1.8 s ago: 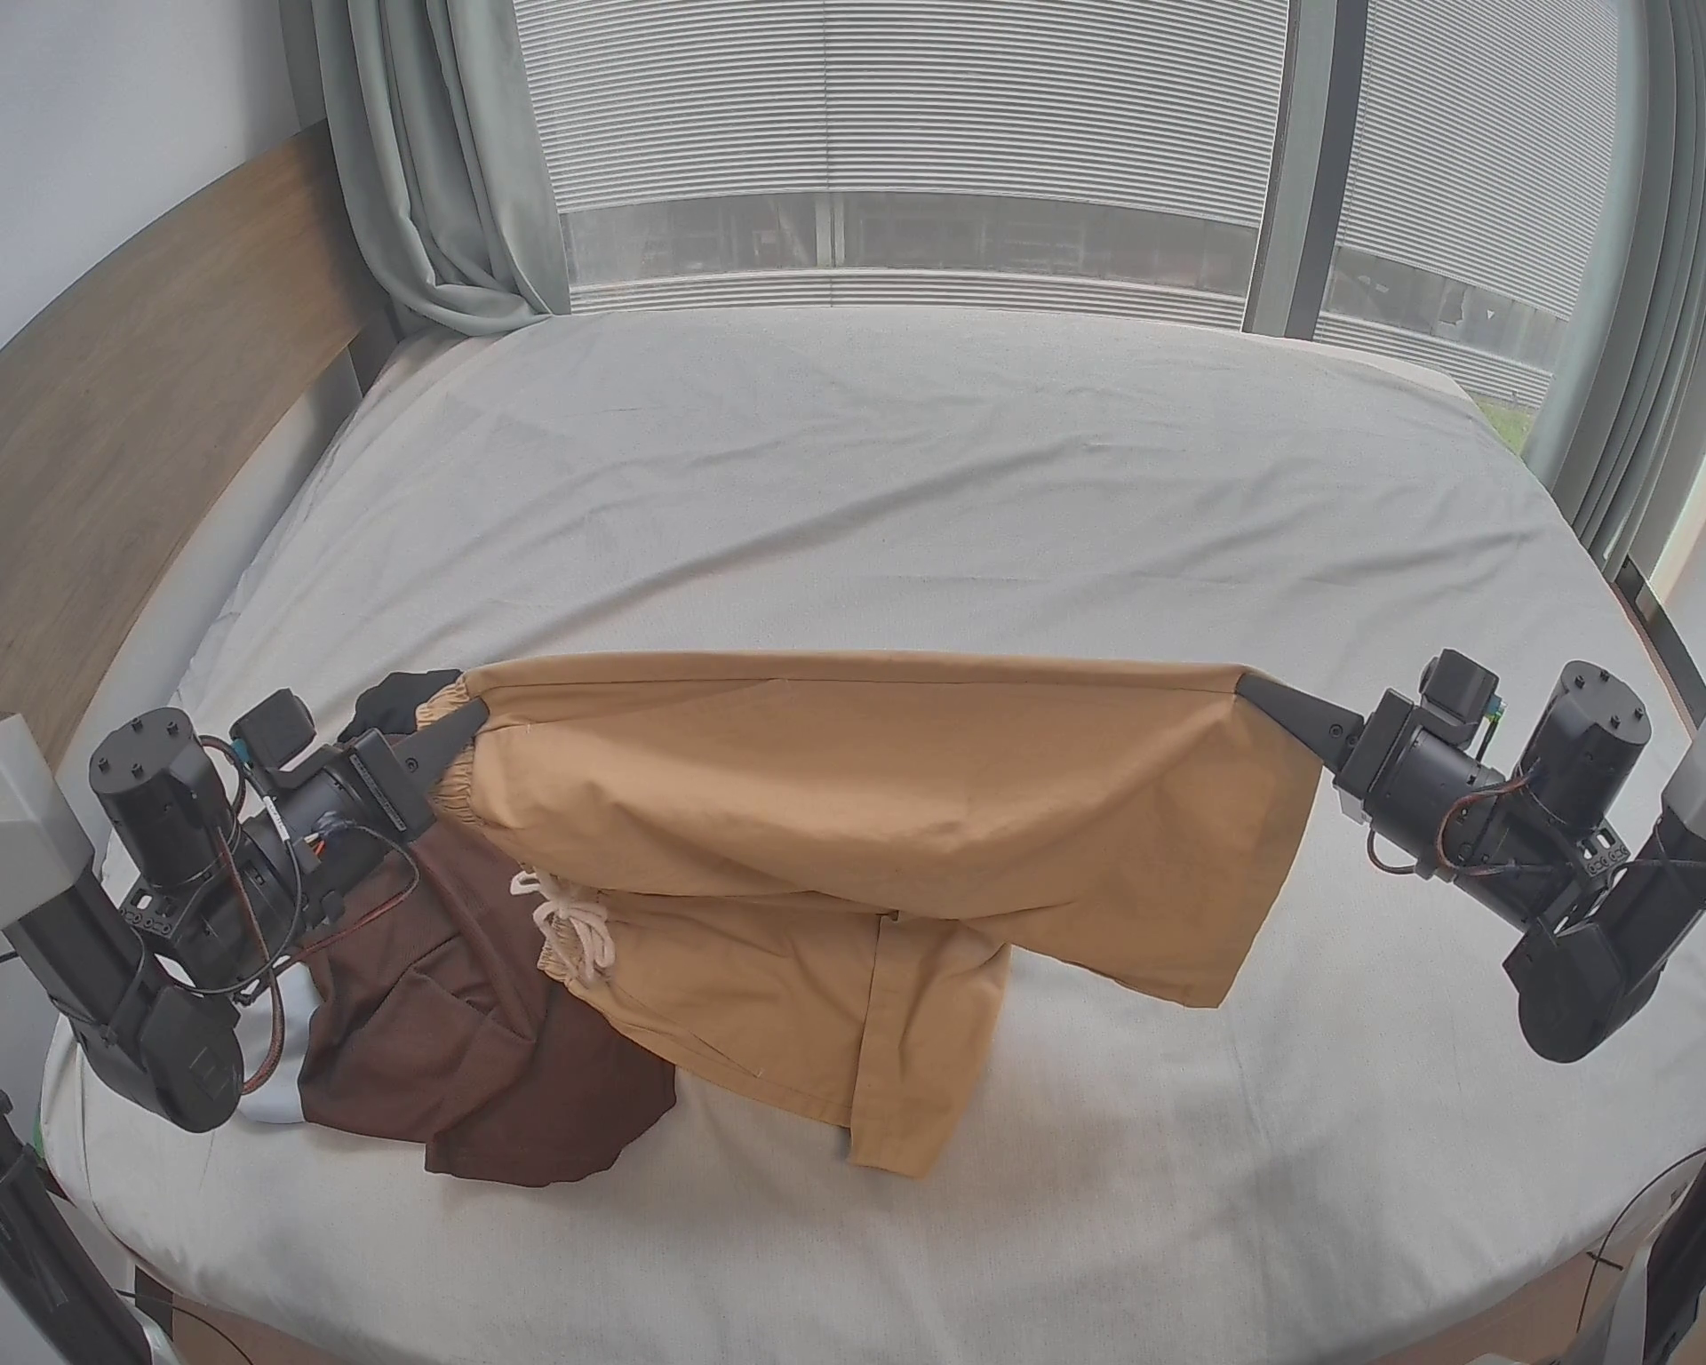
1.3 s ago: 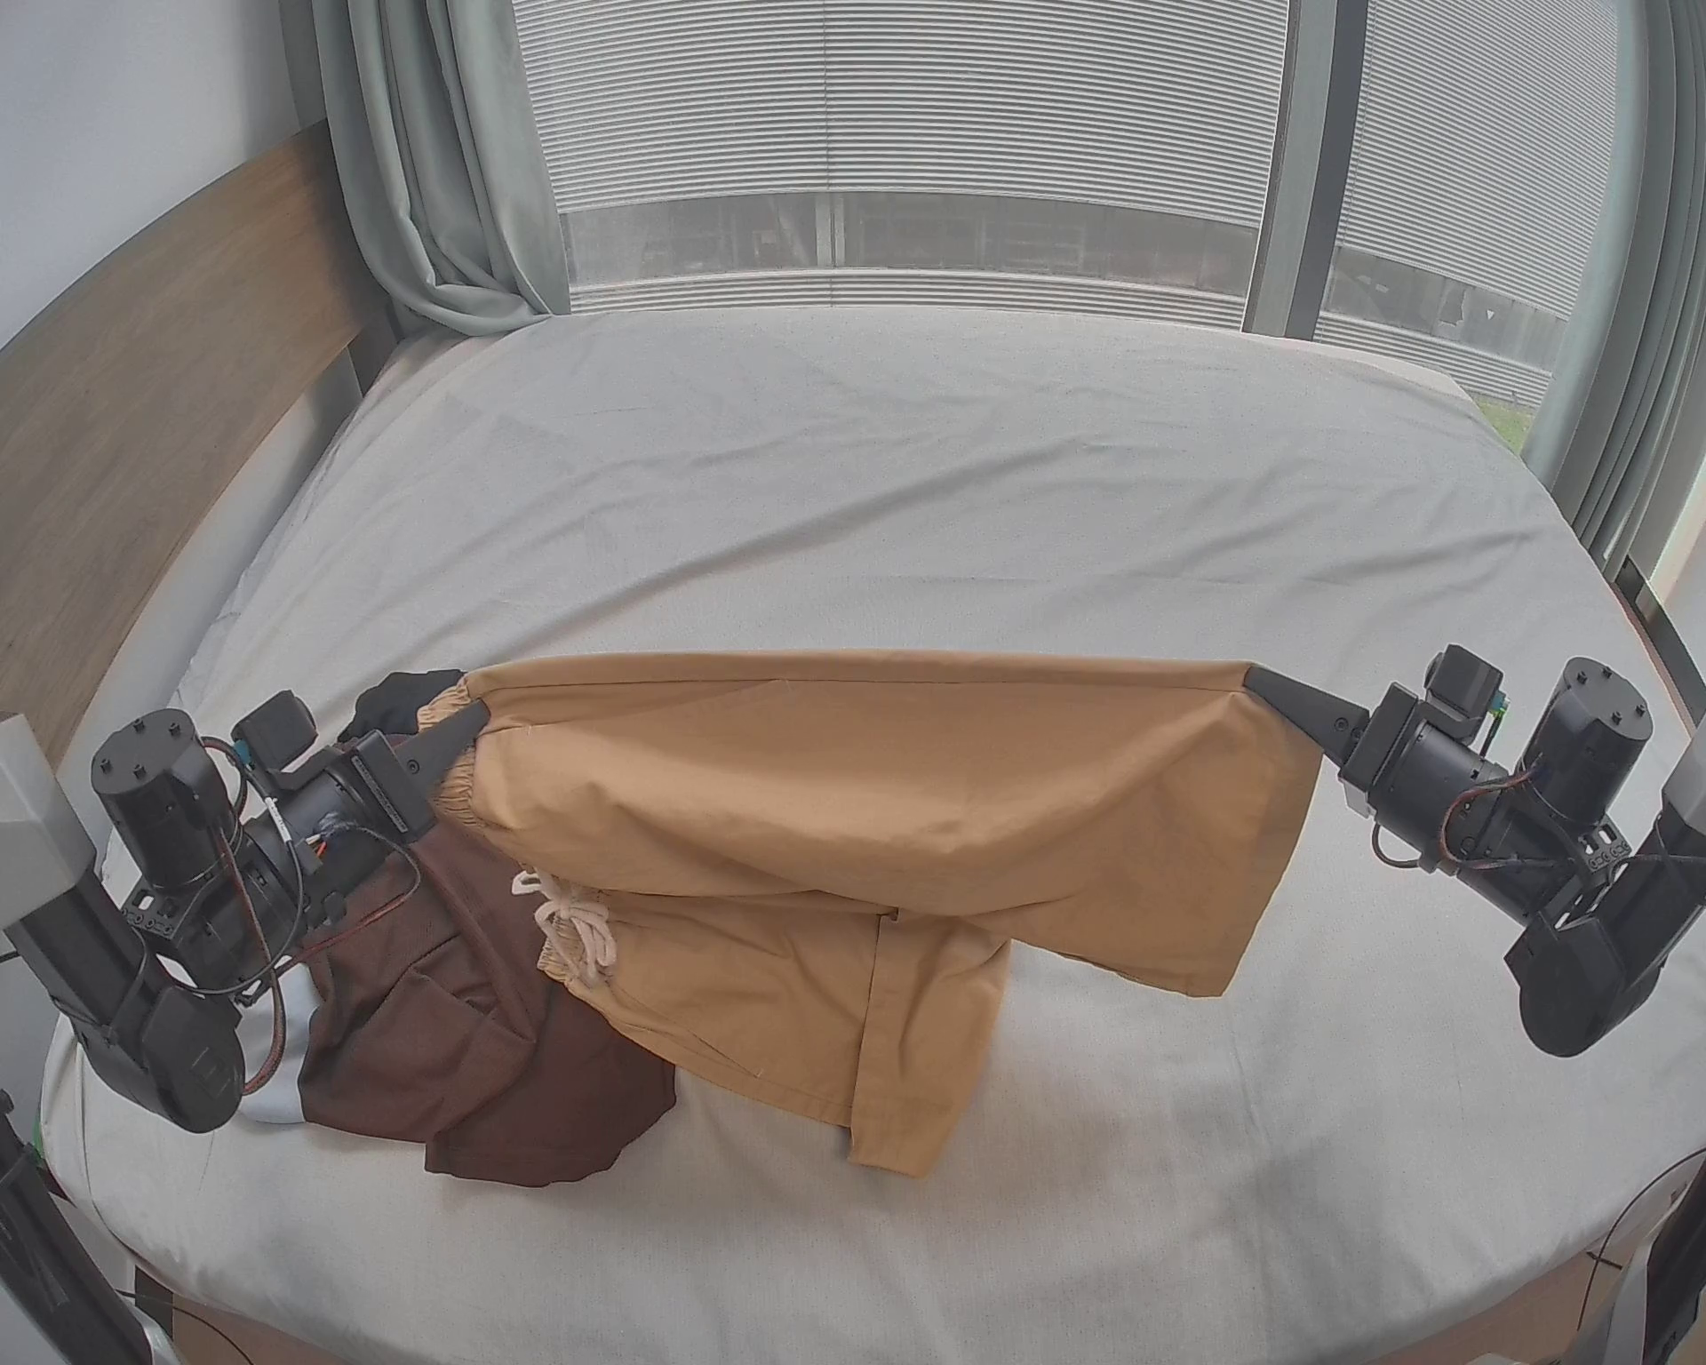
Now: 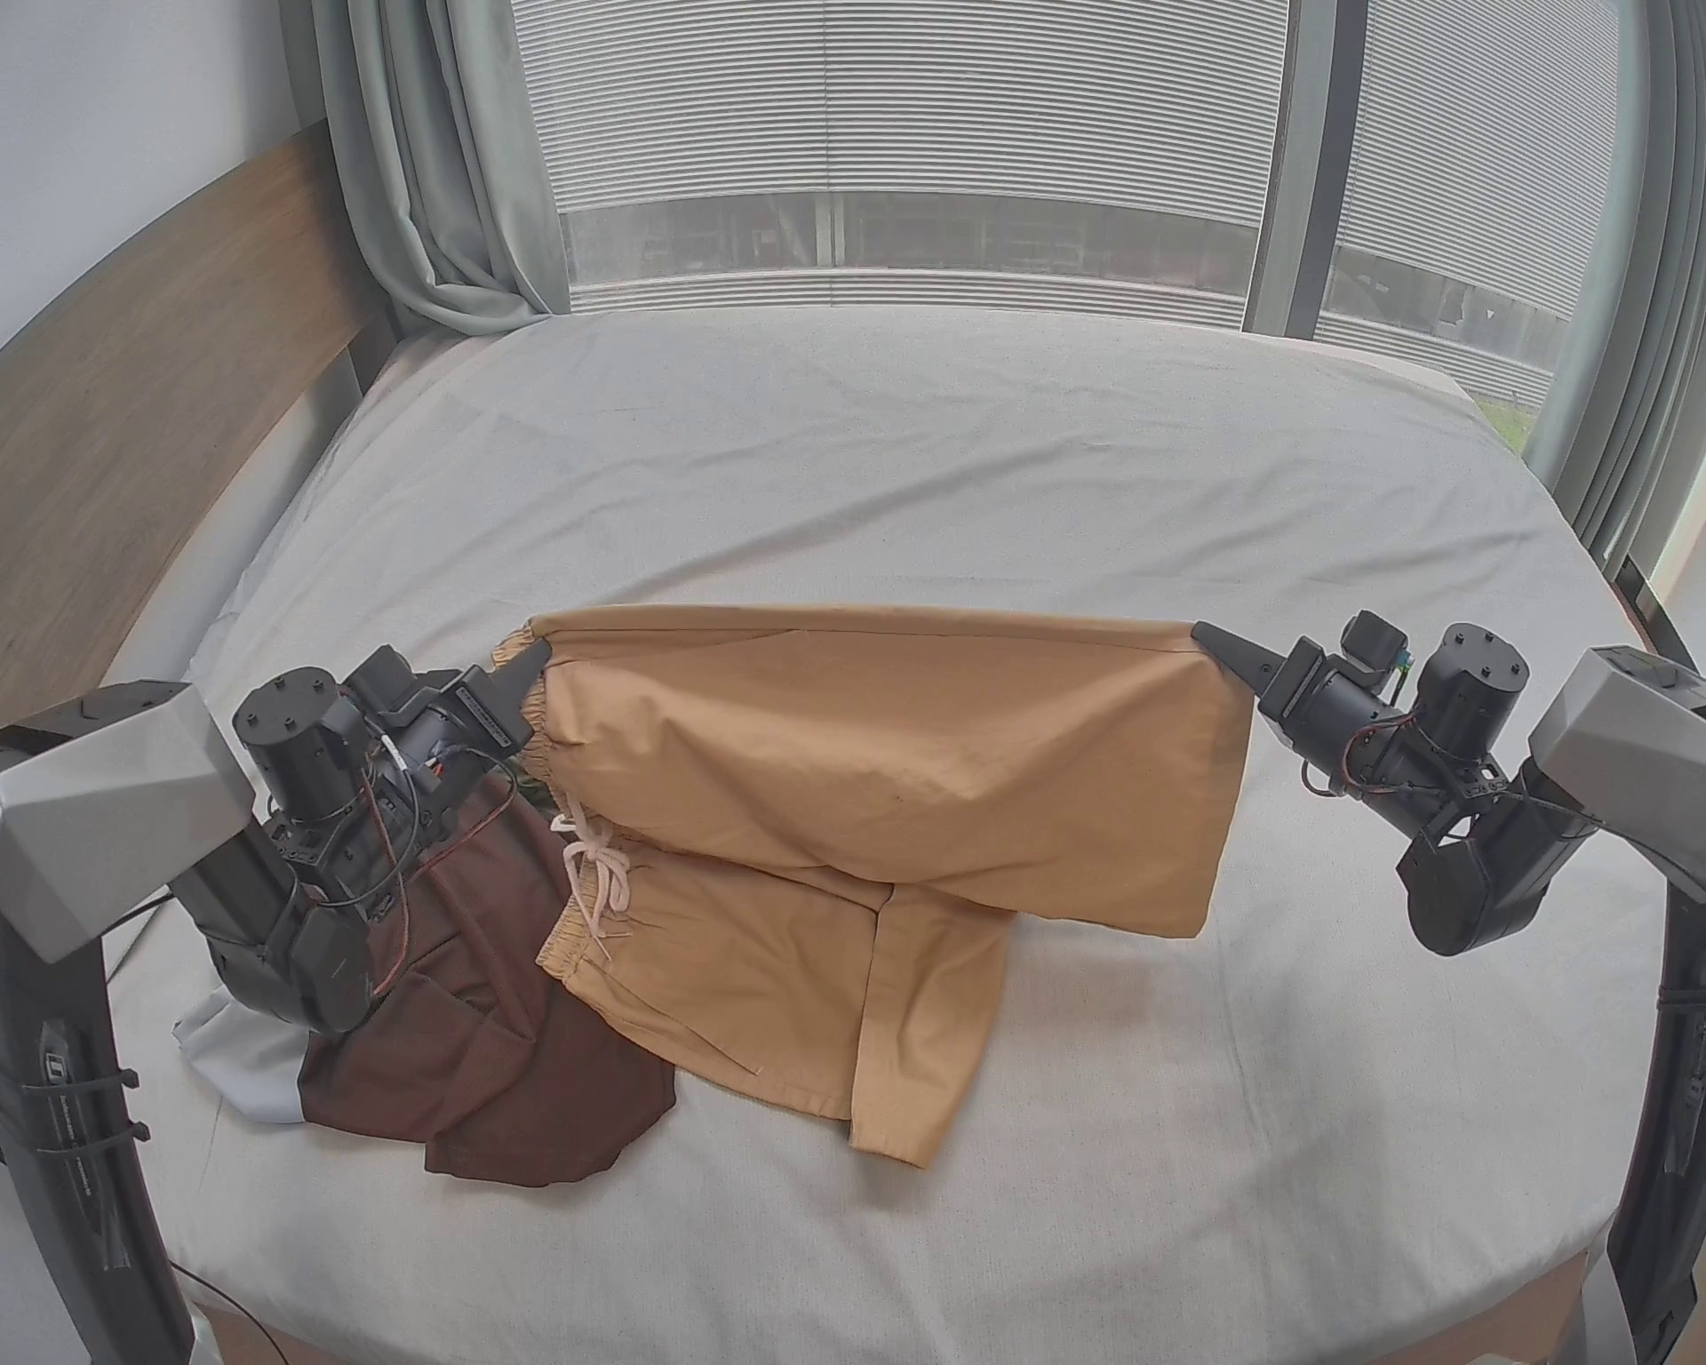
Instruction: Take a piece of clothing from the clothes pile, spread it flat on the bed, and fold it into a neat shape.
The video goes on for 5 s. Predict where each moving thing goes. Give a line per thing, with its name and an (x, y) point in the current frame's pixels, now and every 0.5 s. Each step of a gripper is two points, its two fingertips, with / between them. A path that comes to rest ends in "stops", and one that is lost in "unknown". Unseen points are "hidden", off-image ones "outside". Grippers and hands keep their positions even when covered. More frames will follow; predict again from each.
tan drawstring shorts: (869, 832) (870, 832) (871, 834) (862, 852) (850, 874) stops
robot's left gripper: (534, 648)/(538, 645) (552, 632)/(556, 629) (568, 637)/(572, 634) (568, 634)/(582, 622) (545, 653)/(604, 598) (523, 739)/(586, 683) (512, 798)/(589, 764) (516, 799)/(594, 767) (556, 845)/(635, 821) (650, 934)/(732, 918) (764, 990)/(851, 978)
robot's right gripper: (1205, 625)/(1207, 628) (1202, 628)/(1204, 630) (1196, 632)/(1197, 634) (1192, 632)/(1196, 637) (1162, 662)/(1203, 696) (1091, 776)/(1148, 785) (987, 908)/(1068, 889) (891, 933)/(994, 895) (855, 917)/(963, 877) (972, 864)/(1067, 847) (1090, 798)/(1163, 808)

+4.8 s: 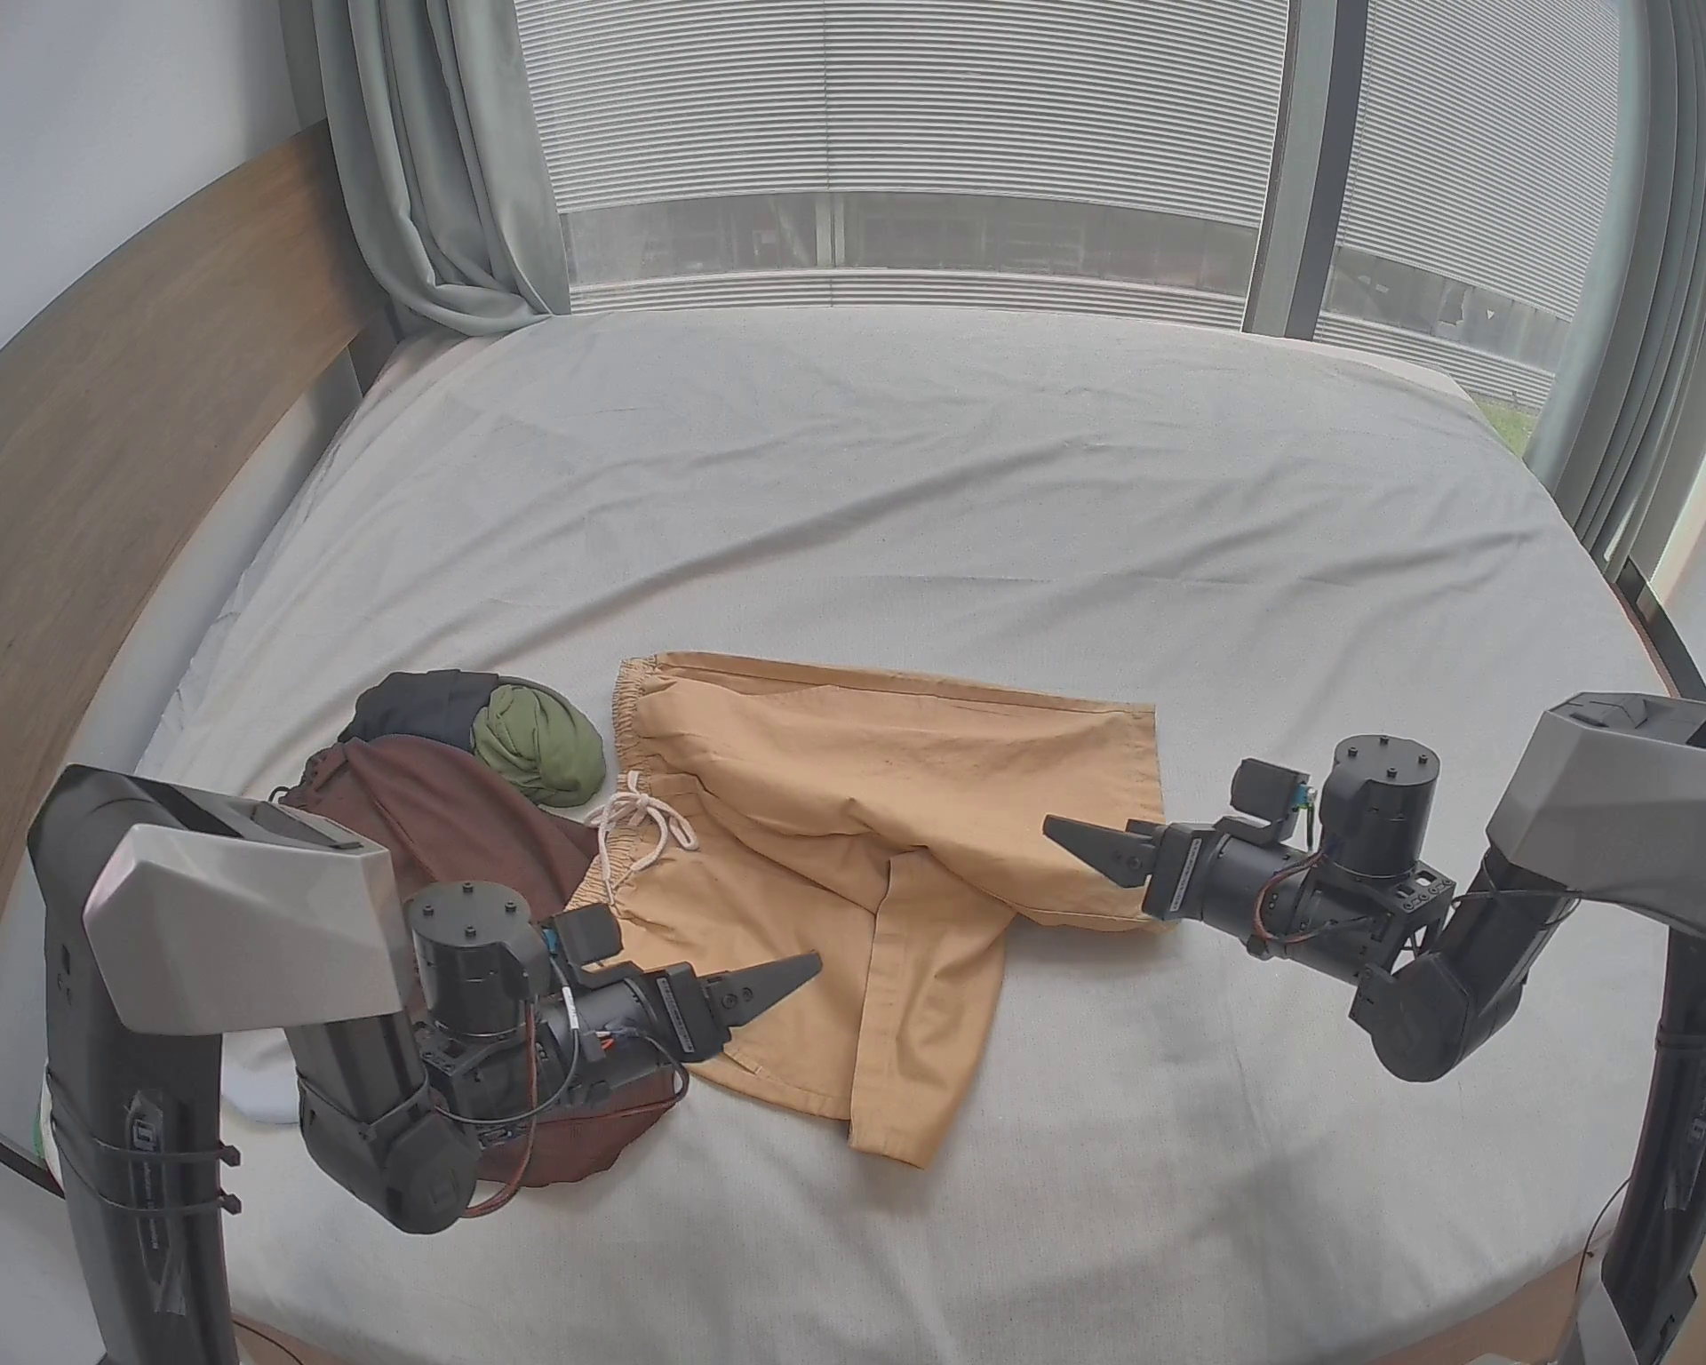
tan drawstring shorts: (850, 874) (850, 874) (850, 874) (853, 878) (857, 883) (863, 889) (871, 898) stops
robot's left gripper: (726, 972)/(811, 957) (813, 1016)/(901, 1003) (849, 1045)/(941, 1032) (902, 1041)/(936, 1036) (943, 1026)/(947, 1025) (1070, 1047)/(1074, 1047) (1059, 1050)/(1131, 1051) (910, 941)/(1014, 927) (701, 889)/(789, 863) (611, 906)/(694, 879) (581, 914)/(662, 885)
robot's right gripper: (1052, 818)/(1133, 821) (1123, 781)/(1191, 797) (1135, 756)/(1199, 777) (1138, 739)/(1200, 761) (1145, 719)/(1204, 743) (1147, 717)/(1206, 741) (1146, 723)/(1205, 746) (1105, 834)/(1178, 823) (1042, 958)/(1121, 899) (977, 971)/(1056, 900) (947, 994)/(1026, 922)

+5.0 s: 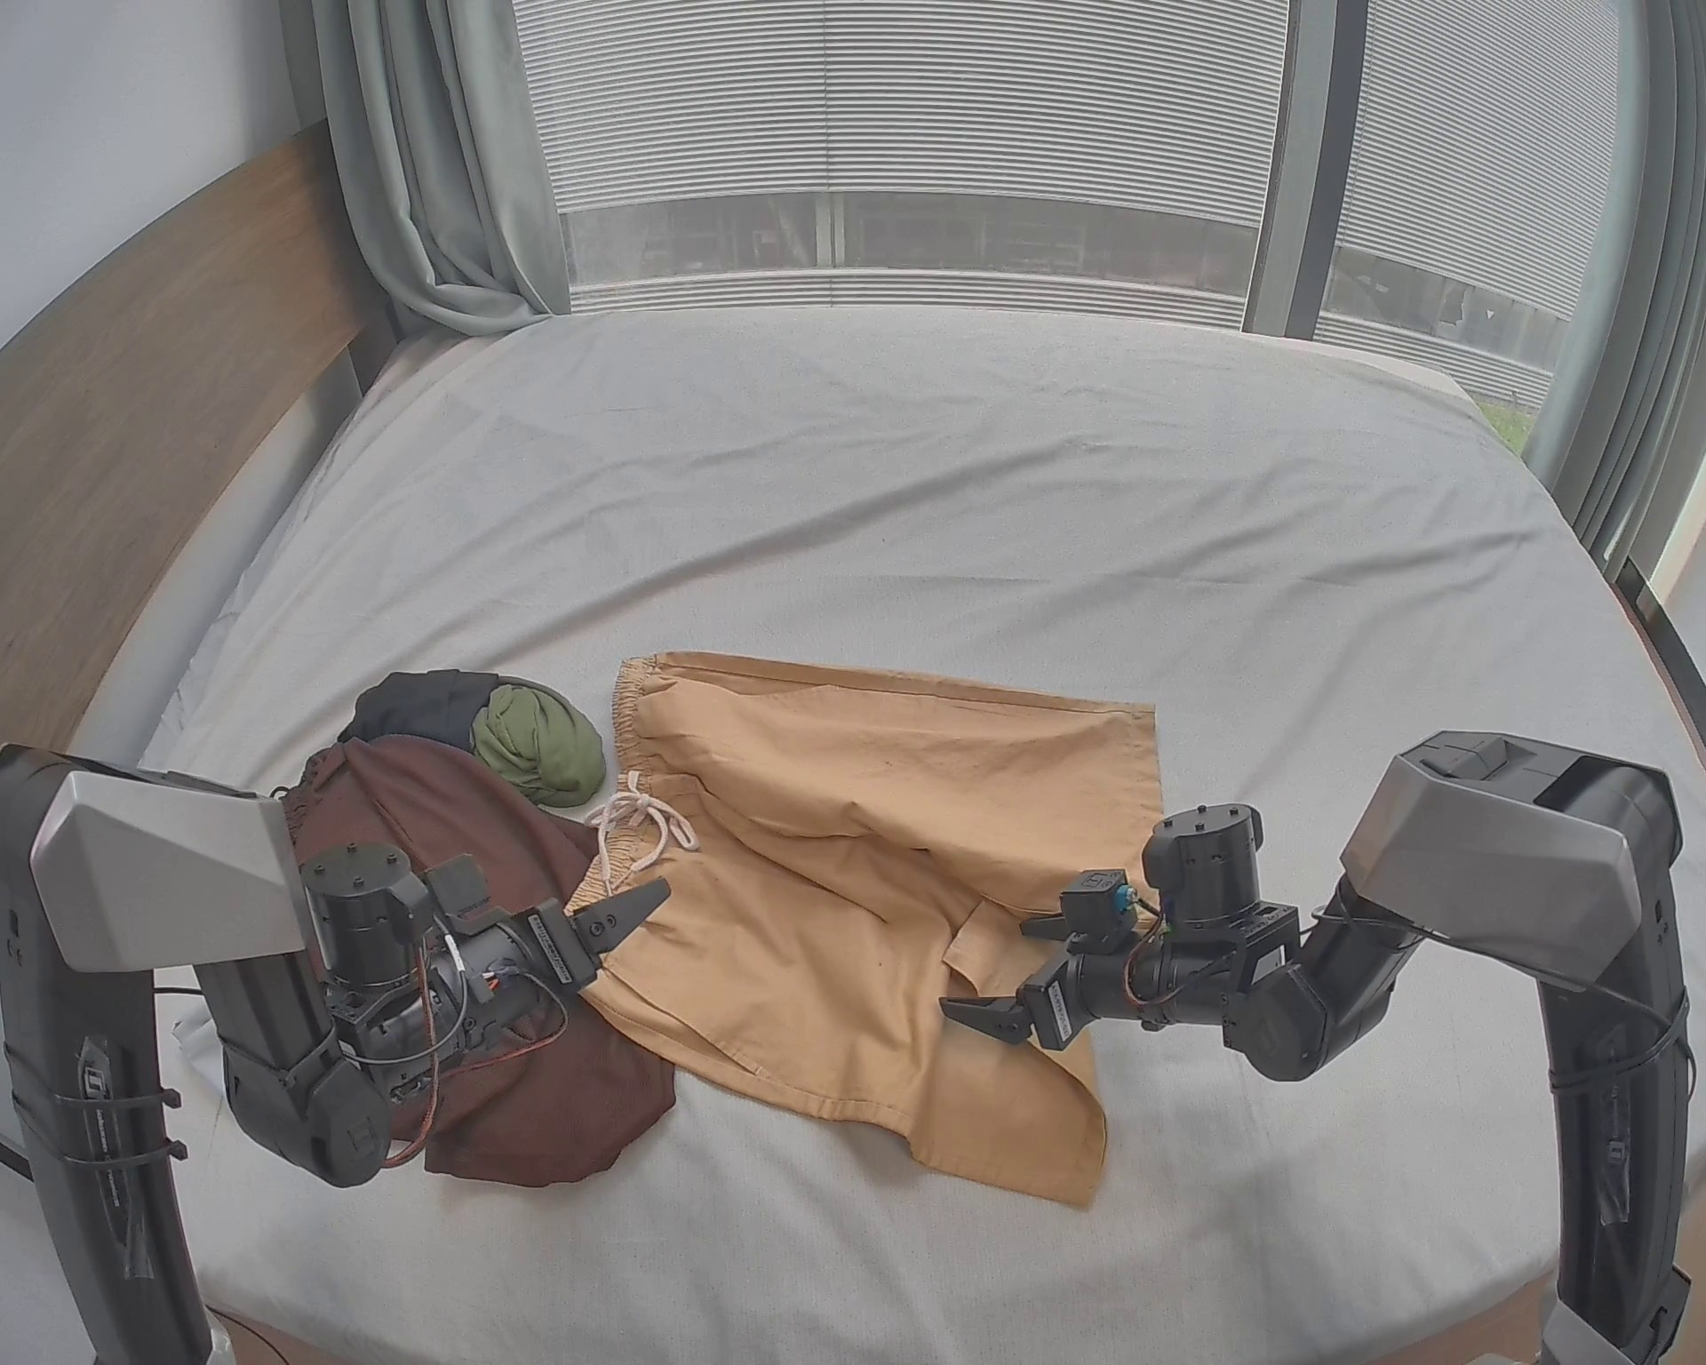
robot's left gripper: (581, 914)/(662, 885) (583, 916)/(663, 886) (588, 925)/(668, 897) (589, 928)/(670, 899) (586, 930)/(666, 901) (550, 923)/(626, 889) (542, 928)/(616, 893) (543, 959)/(617, 923) (539, 962)/(612, 926) (554, 956)/(613, 928) (579, 947)/(585, 944)
robot's right gripper: (947, 994)/(1026, 922) (952, 1006)/(1031, 937) (1008, 957)/(1013, 953) (1113, 938)/(1118, 935) (1161, 921)/(1165, 919) (1134, 891)/(1222, 852) (1083, 834)/(1174, 805) (1079, 837)/(1169, 807) (1076, 840)/(1166, 810) (1076, 840)/(1166, 810) (1089, 906)/(1178, 875)

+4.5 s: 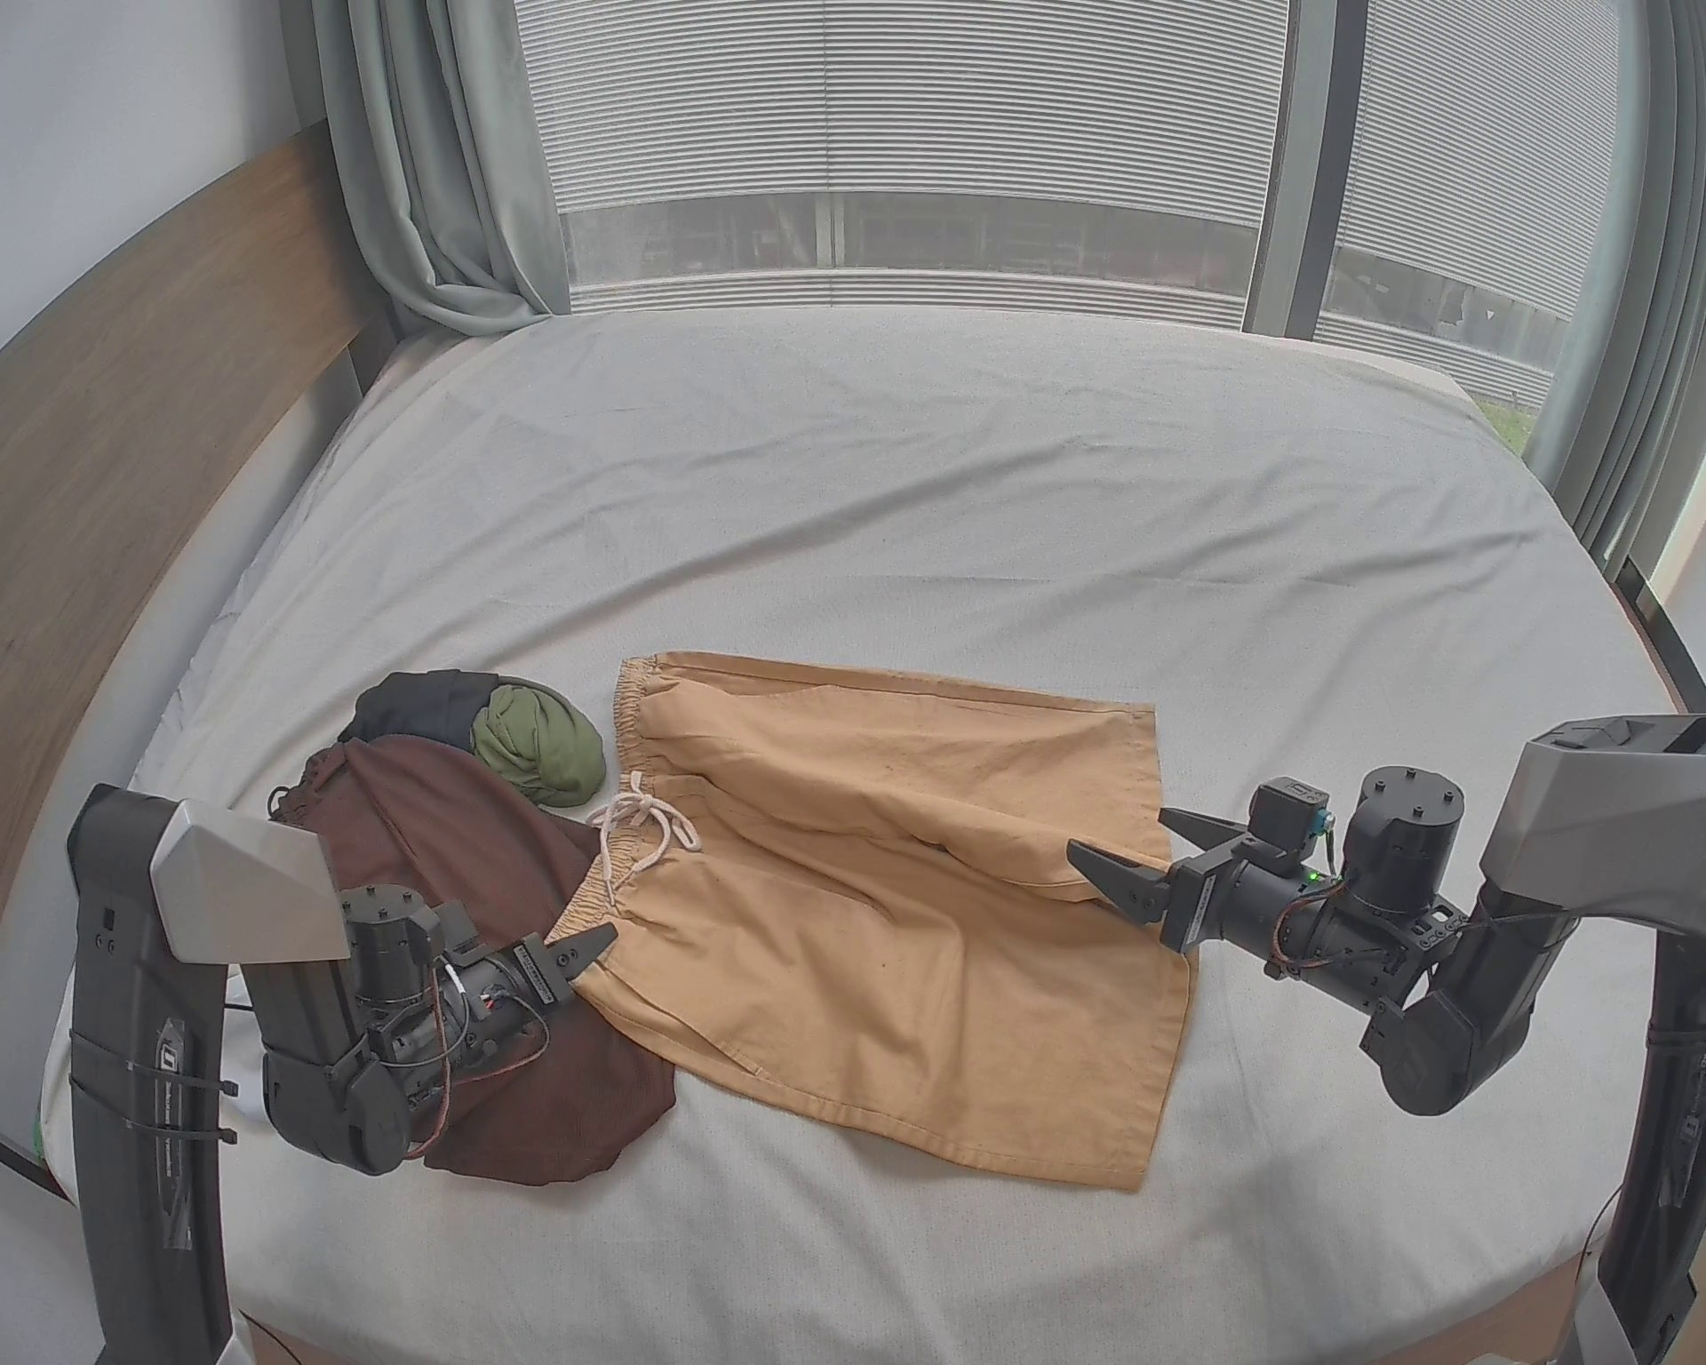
tan drawstring shorts: (893, 909) (893, 909) (893, 909) (893, 909) (893, 909) (893, 912) (896, 928) (898, 944) (897, 961) (896, 978) (896, 978)
robot's left gripper: (554, 956)/(613, 928) (579, 947)/(585, 944) (581, 948)/(586, 945) (581, 948)/(587, 946) (581, 948)/(586, 946) (580, 948)/(586, 946) (576, 964)/(582, 961) (550, 1027)/(556, 1025) (537, 1115)/(543, 1114) (548, 1142)/(554, 1142) (544, 1144)/(551, 1144)
robot's right gripper: (1076, 840)/(1166, 810) (1089, 906)/(1178, 875) (1098, 1083)/(1181, 1063) (1091, 1138)/(1175, 1123) (1064, 1158)/(1147, 1150) (1103, 1151)/(1109, 1151) (1126, 1167)/(1131, 1167) (1176, 1175)/(1181, 1174) (1197, 1174)/(1201, 1173) (1202, 1175)/(1207, 1173) (1197, 1153)/(1201, 1151)

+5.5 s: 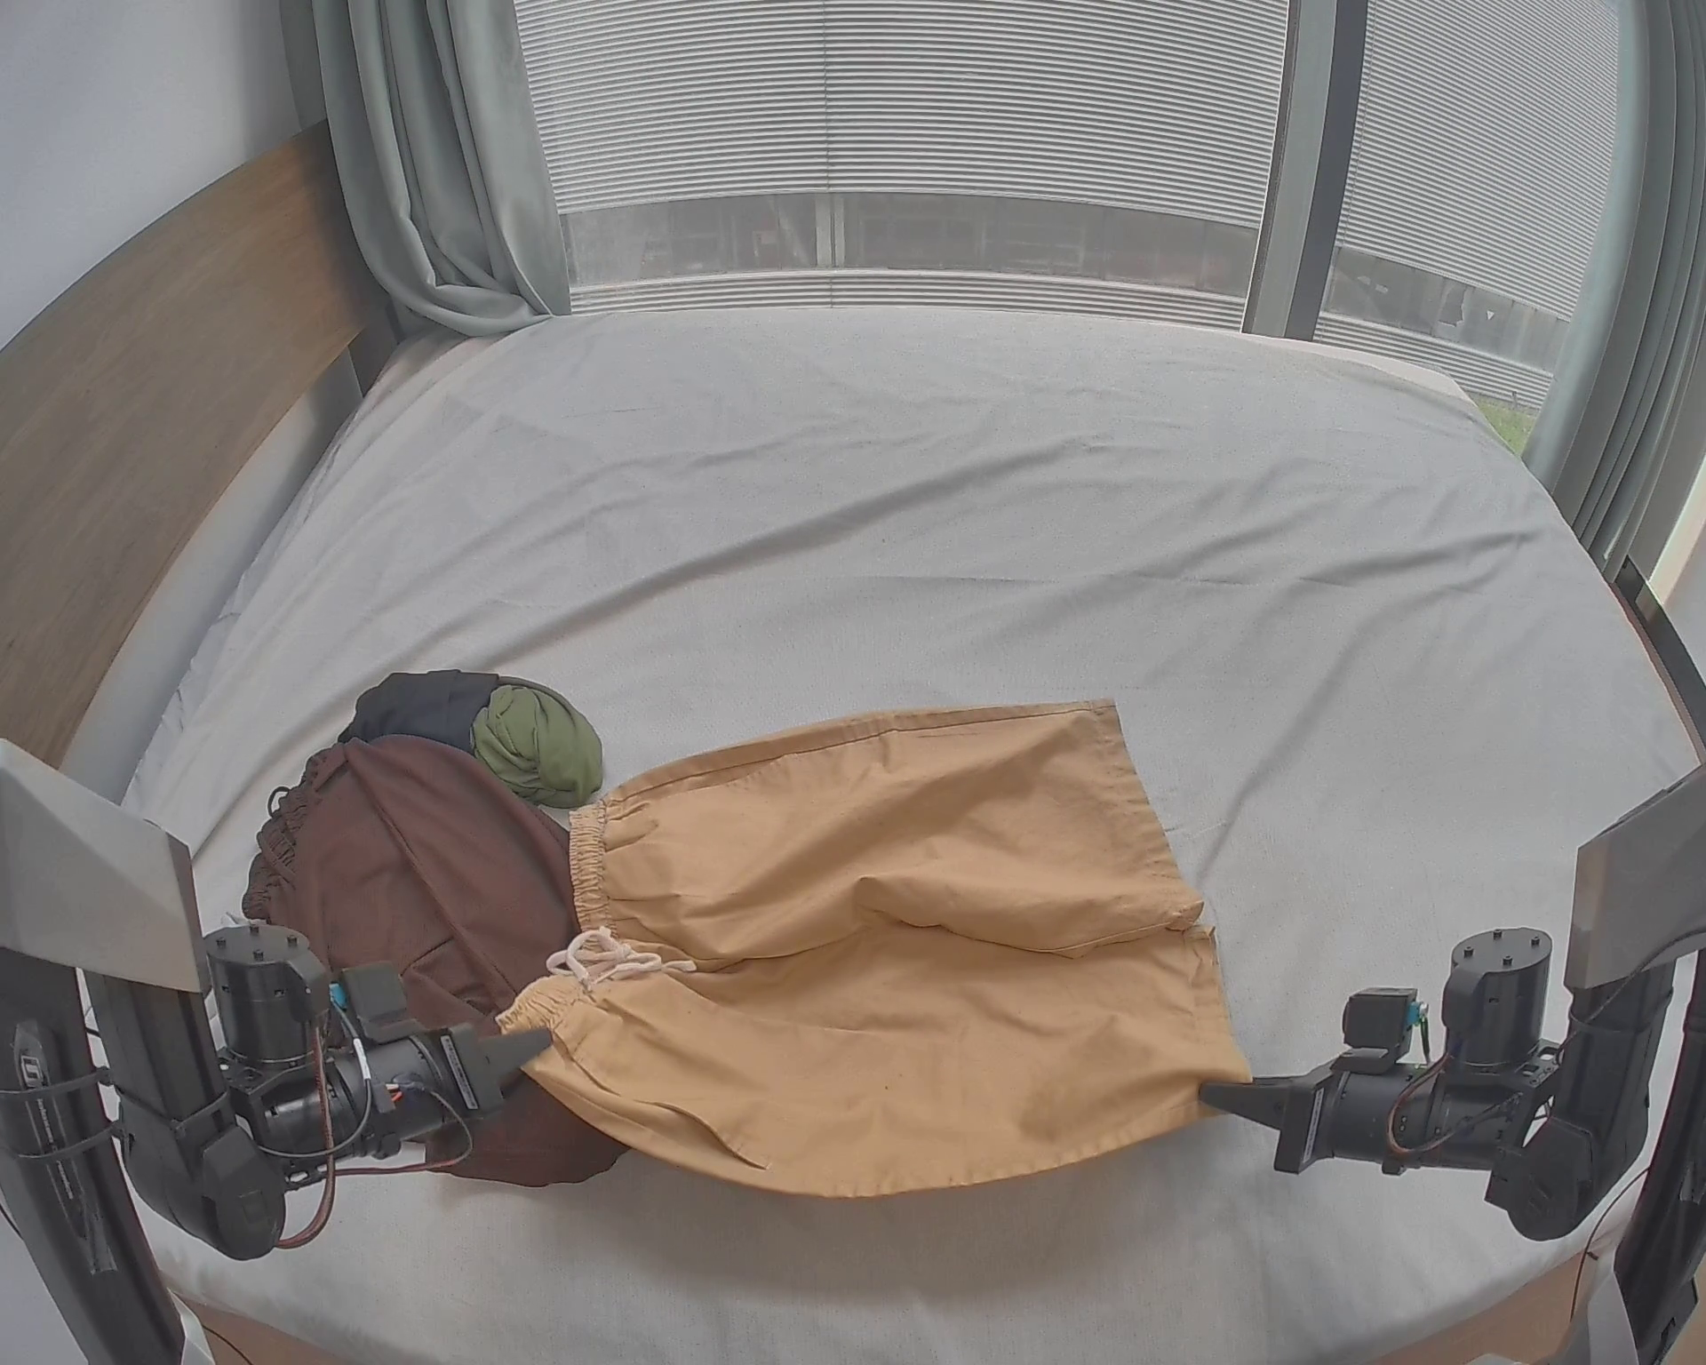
tan drawstring shorts: (893, 952) (889, 923) (881, 896) (884, 876) (888, 859) (891, 848) (897, 838) (904, 827) stops
robot's left gripper: (539, 1038)/(545, 1037) (538, 960)/(544, 958) (537, 929)/(543, 926) (543, 912)/(549, 909) (535, 884)/(541, 881) (534, 872)/(540, 868) (538, 851)/(543, 846) (536, 845)/(541, 840) (536, 830)/(541, 826) (550, 807)/(554, 803) (556, 806)/(561, 802)
robot's right gripper: (1206, 1088)/(1211, 1087) (1198, 1013)/(1202, 1013) (1195, 943)/(1199, 943) (1204, 867)/(1208, 867) (1210, 806)/(1213, 807) (1196, 743)/(1200, 744) (1187, 692)/(1191, 693) (1185, 644)/(1189, 647) (1178, 634)/(1182, 636) (1157, 633)/(1161, 635) (1142, 627)/(1146, 629)

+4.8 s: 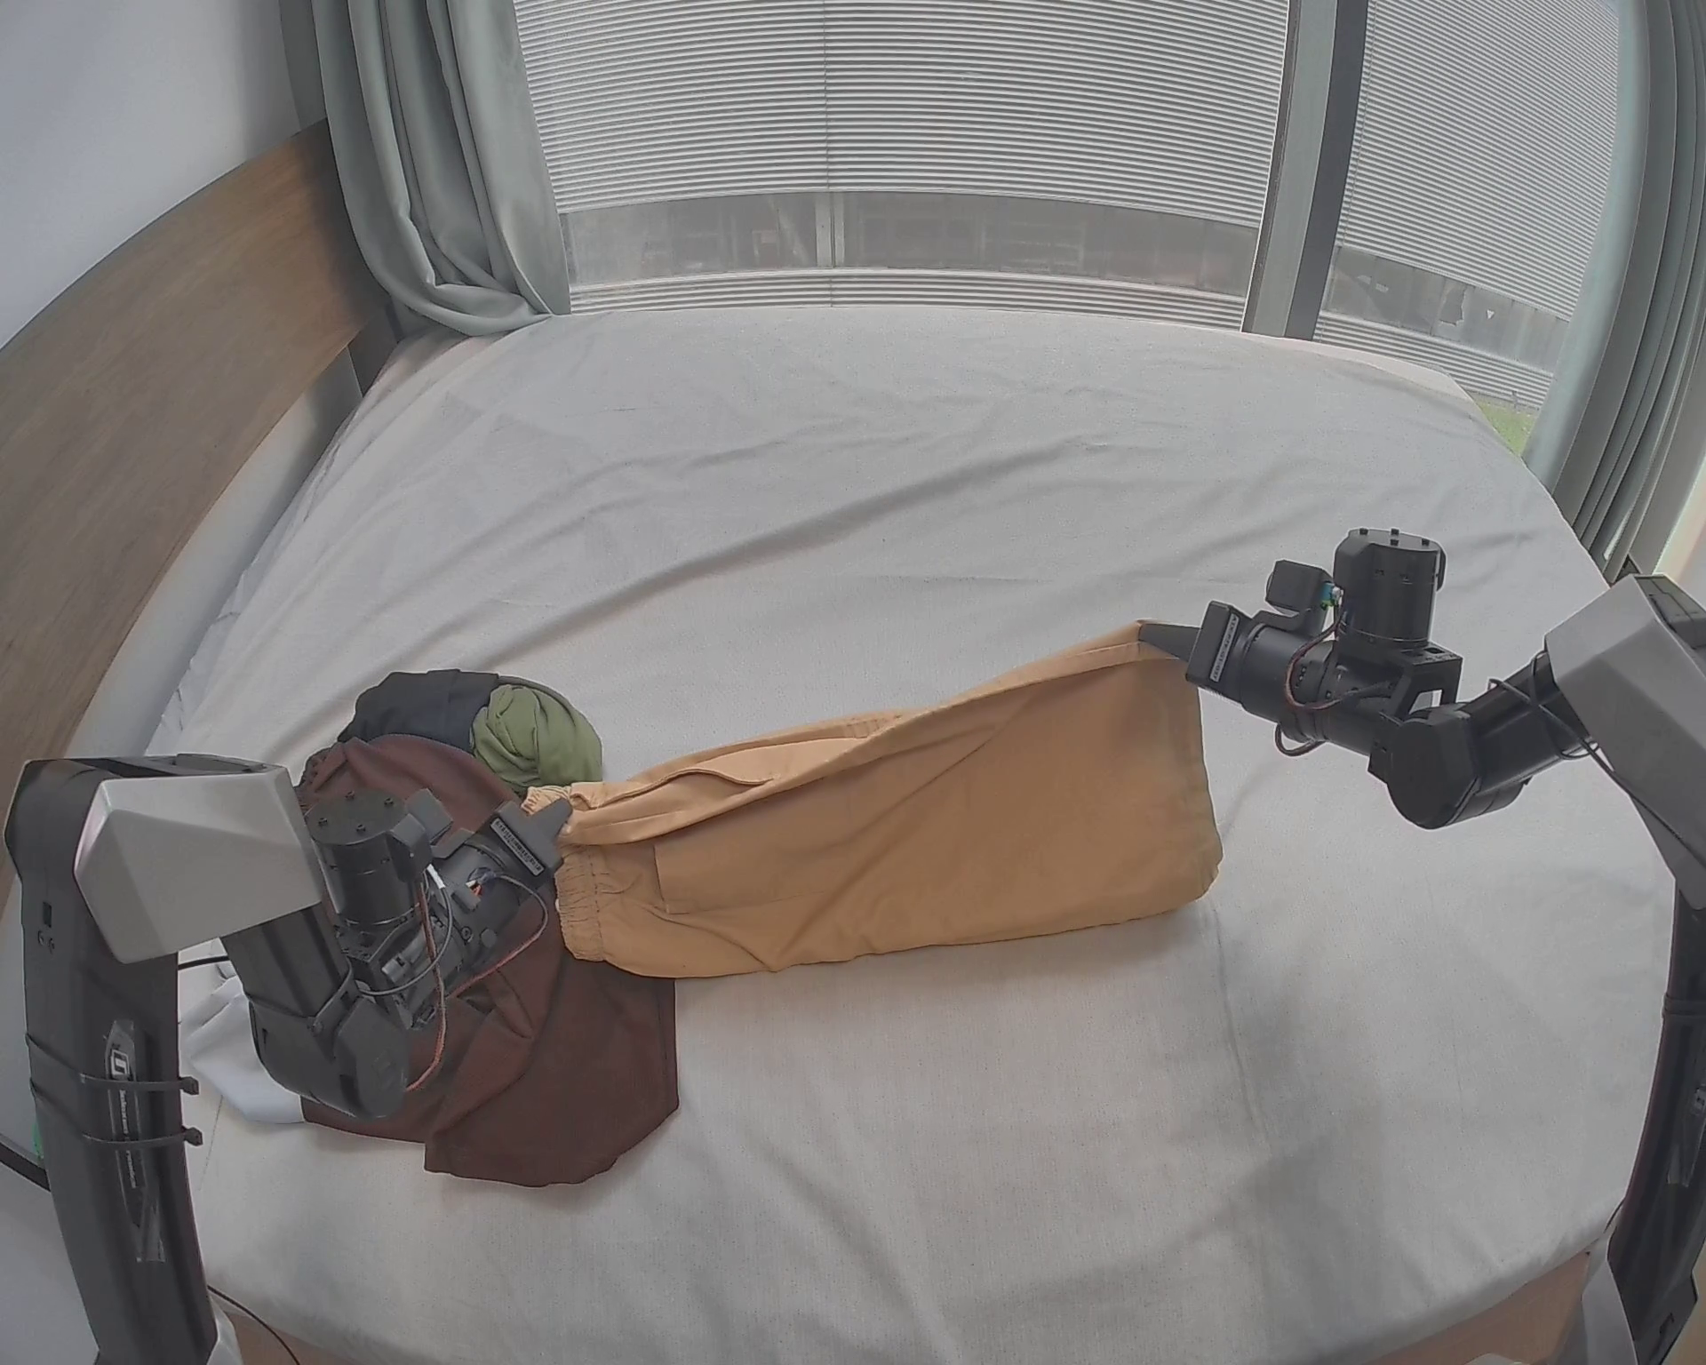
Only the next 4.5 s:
robot's left gripper: (557, 808)/(562, 803) (553, 806)/(557, 802) (556, 803)/(561, 799) (521, 814)/(581, 756) (501, 782)/(565, 716) (491, 749)/(563, 689) (494, 771)/(589, 746) (490, 795)/(592, 786) stops
robot's right gripper: (1150, 628)/(1154, 630) (1135, 628)/(1139, 630) (1127, 635)/(1131, 637) (1096, 622)/(1154, 650) (1098, 637)/(1172, 673) (1137, 719)/(1212, 758) (1139, 783)/(1214, 819) (1107, 864)/(1182, 899) (1083, 874)/(1153, 915) (1056, 838)/(1119, 890)

